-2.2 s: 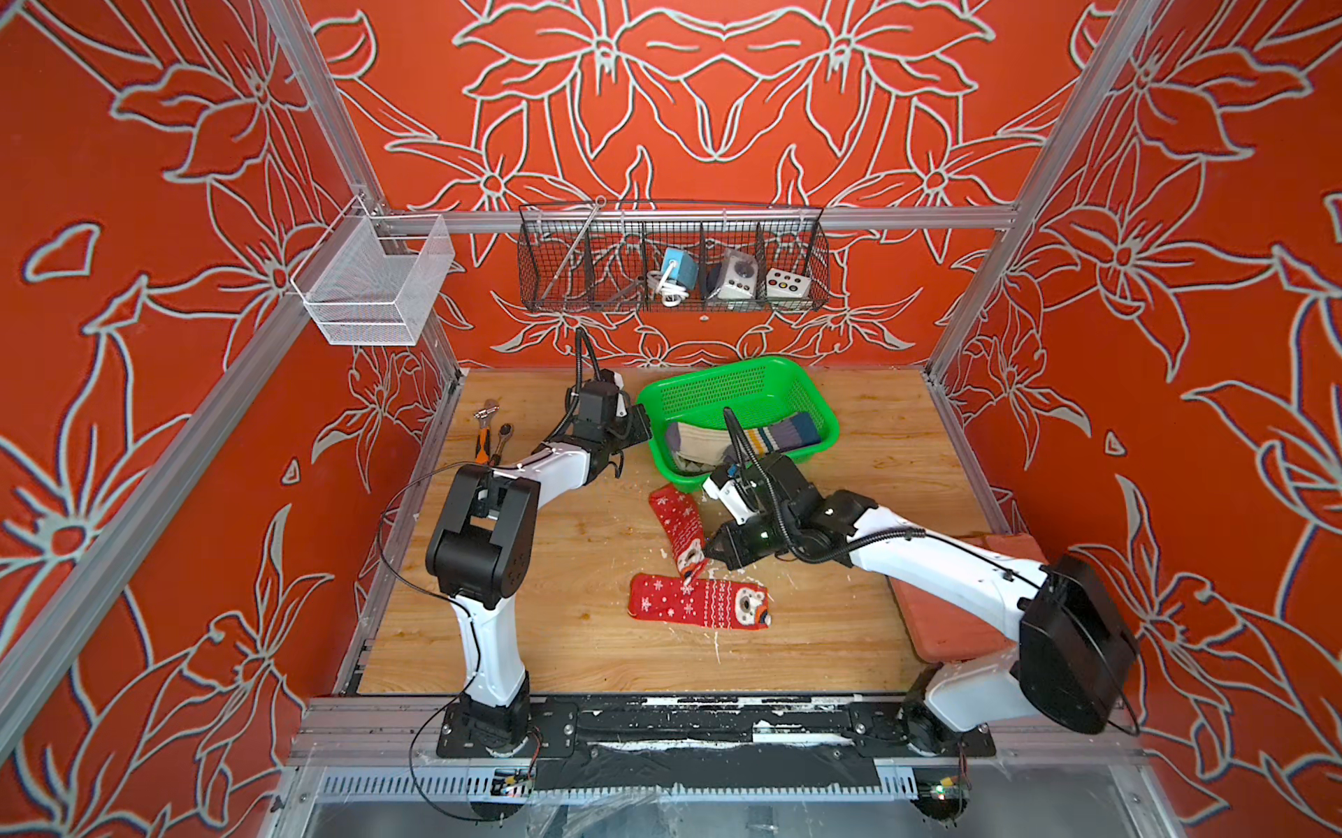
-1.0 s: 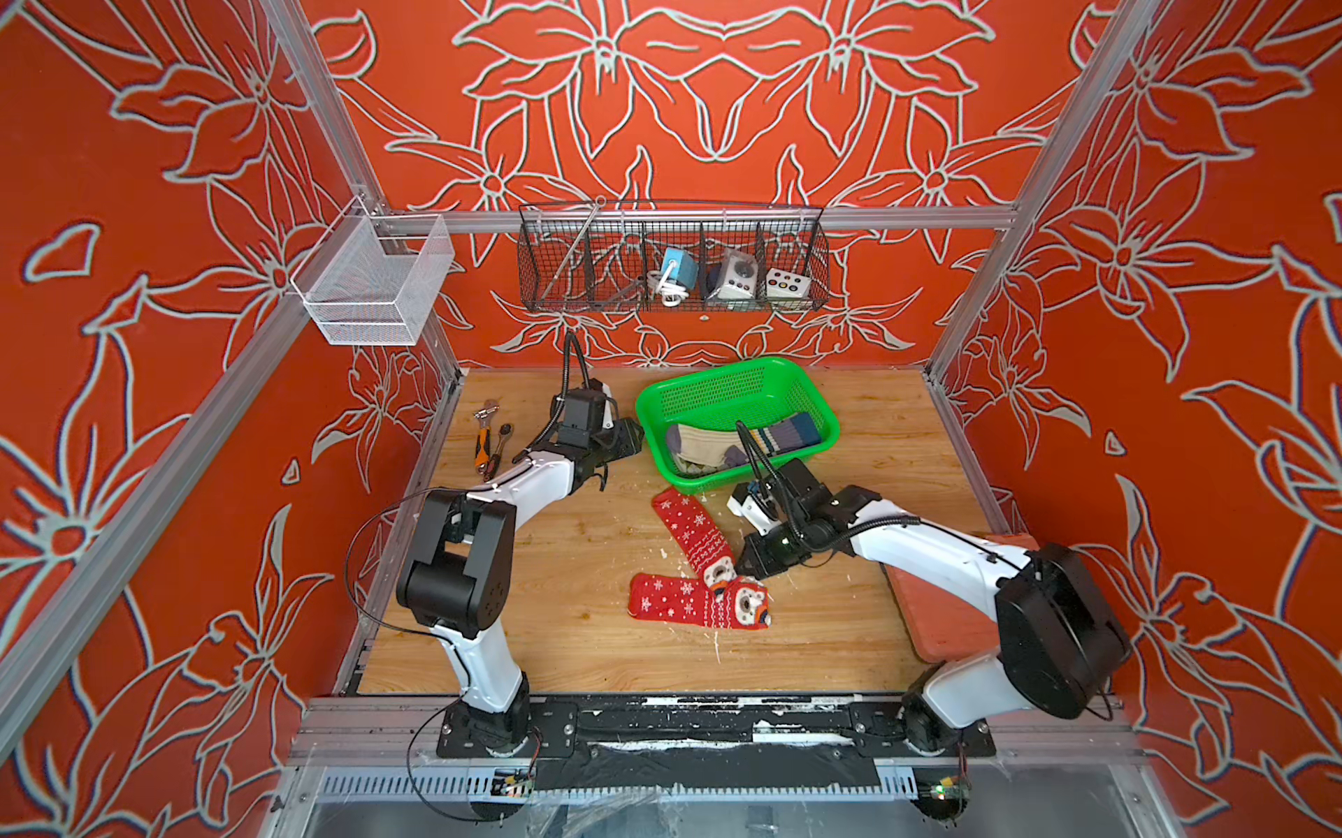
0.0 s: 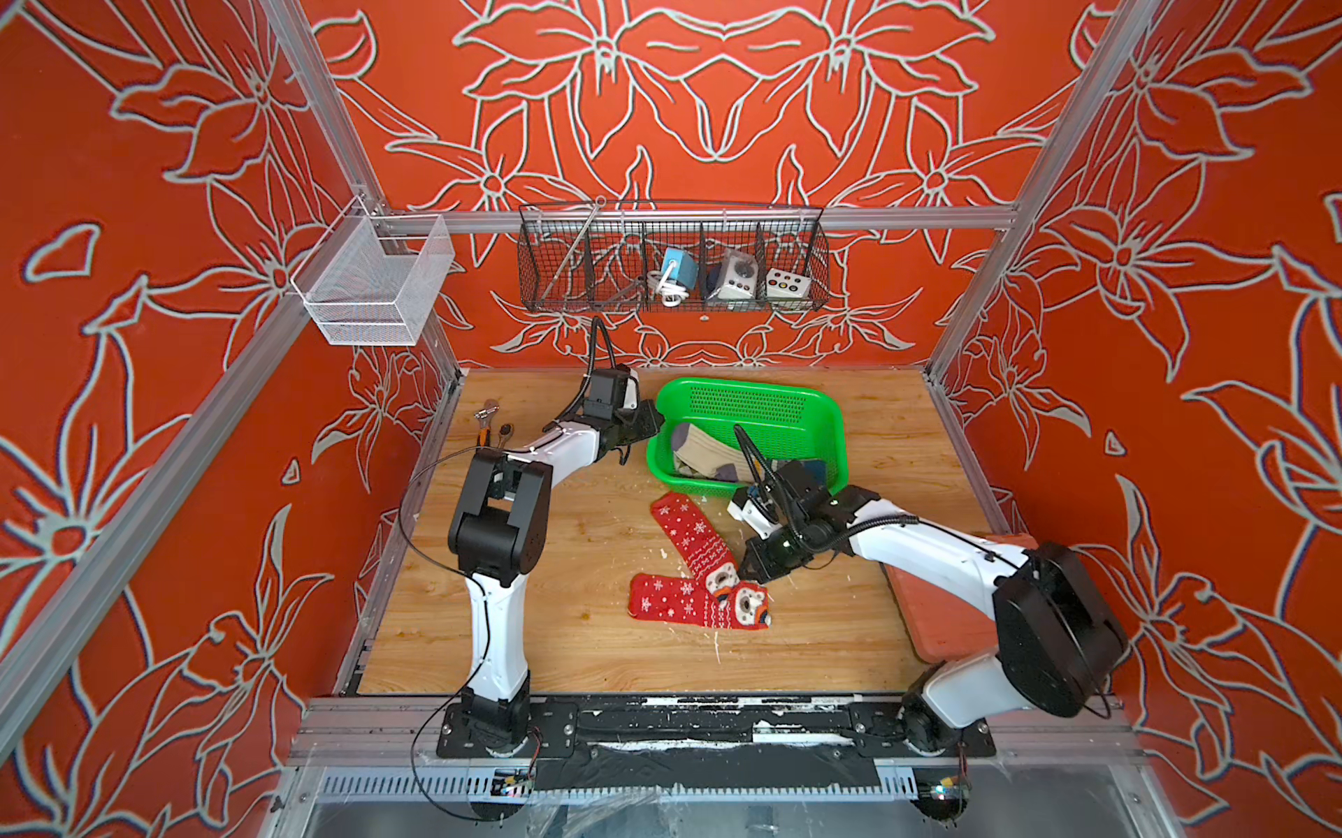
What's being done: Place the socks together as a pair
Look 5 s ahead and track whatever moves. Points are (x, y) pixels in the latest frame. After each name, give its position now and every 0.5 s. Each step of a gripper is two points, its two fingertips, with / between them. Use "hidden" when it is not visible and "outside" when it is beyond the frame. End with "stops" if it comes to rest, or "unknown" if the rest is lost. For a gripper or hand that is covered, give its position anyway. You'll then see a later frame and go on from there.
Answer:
green plastic basket: (747, 438) (740, 423) (724, 422) stops
beige and navy striped socks: (744, 461) (739, 444) (720, 442) stops
robot's left gripper: (658, 419)/(661, 417) (654, 405)/(657, 403) (610, 430)/(633, 421) (594, 489)/(621, 481) (656, 483)/(669, 481) (654, 479)/(672, 476) (617, 530)/(638, 527) (614, 541)/(635, 539) (616, 560)/(638, 559) (622, 589)/(646, 589) (628, 592)/(652, 592)
robot's right gripper: (740, 576)/(740, 576) (750, 569)/(750, 569) (752, 540)/(752, 540) (759, 539)/(770, 535) (772, 539)/(783, 536) (762, 545)/(776, 542) (753, 554)/(768, 553) (754, 559)/(755, 559) (768, 570)/(768, 570) (774, 556)/(793, 549) (761, 597)/(779, 594)

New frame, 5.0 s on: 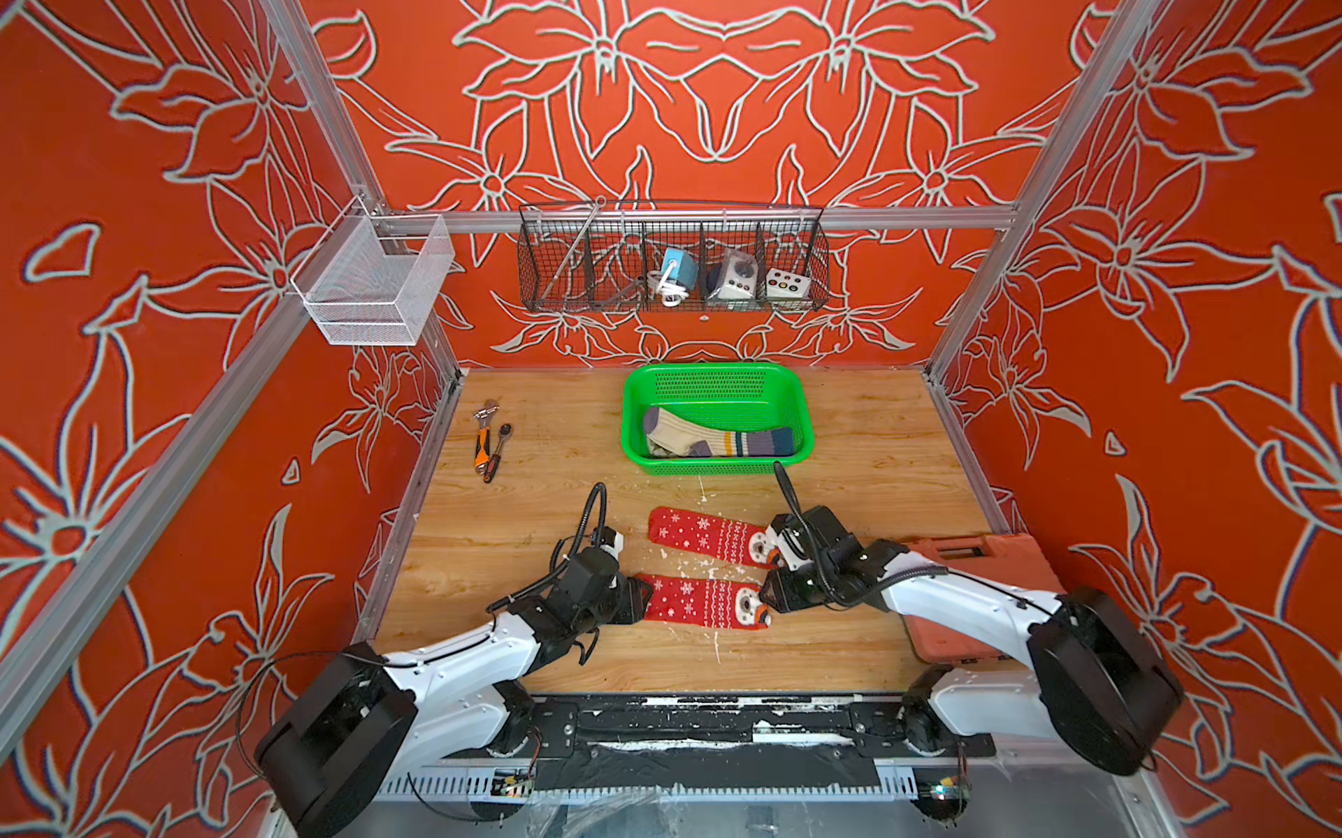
red Christmas sock: (713, 536) (713, 536) (713, 536) (713, 536) (714, 536) (717, 536) (719, 541) (723, 446) (717, 436) stops
red Christmas sock: (698, 601) (698, 603) (702, 593) (713, 563) (721, 536) (719, 536) (719, 541) (723, 446) (717, 436) stops
robot's left gripper: (628, 592)/(652, 592) (621, 594)/(645, 592) (643, 599)/(644, 599) (659, 538)/(660, 538) (658, 522)/(659, 522) (652, 521)/(673, 520) (665, 526)/(666, 526) (682, 412)/(683, 412) (669, 416)/(670, 416) (608, 413)/(637, 410) (507, 526)/(553, 515)
robot's right gripper: (761, 597)/(779, 594) (757, 593)/(764, 592) (759, 590)/(759, 590) (774, 528)/(774, 528) (773, 530)/(774, 530) (770, 549)/(791, 550) (768, 545)/(769, 545) (770, 442)/(771, 442) (759, 431)/(760, 431) (786, 428)/(833, 424) (859, 504)/(912, 501)

